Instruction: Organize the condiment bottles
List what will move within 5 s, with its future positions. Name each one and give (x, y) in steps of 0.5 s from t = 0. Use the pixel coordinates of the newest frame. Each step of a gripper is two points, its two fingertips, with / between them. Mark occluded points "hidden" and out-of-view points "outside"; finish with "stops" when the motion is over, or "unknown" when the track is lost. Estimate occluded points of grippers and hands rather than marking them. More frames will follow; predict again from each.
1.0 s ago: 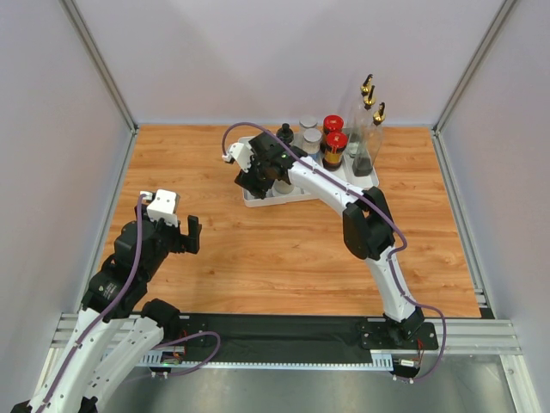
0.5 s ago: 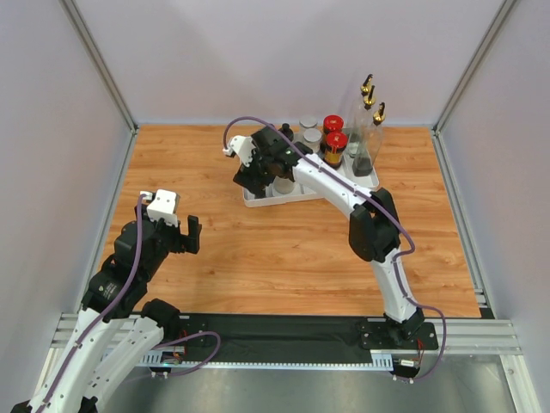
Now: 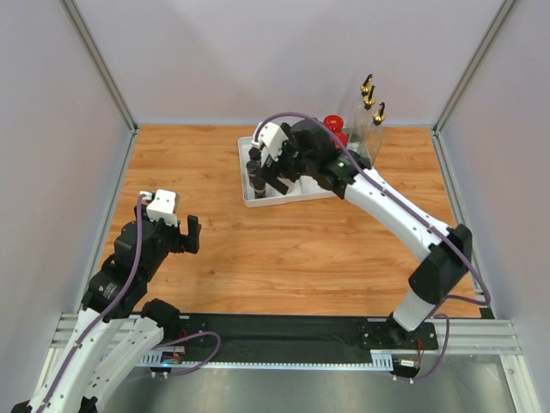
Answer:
robot's left gripper: (167, 217)/(200, 224) (166, 217)/(199, 224) (169, 217)/(202, 223) (175, 206)/(207, 212) (165, 194)/(198, 197) stops
robot's right gripper: (270, 179)/(285, 150) (315, 188)/(337, 160) (361, 196)/(394, 181) (389, 187)/(425, 184) (398, 185)/(433, 187) (397, 184)/(431, 188) (401, 183)/(435, 191) stops

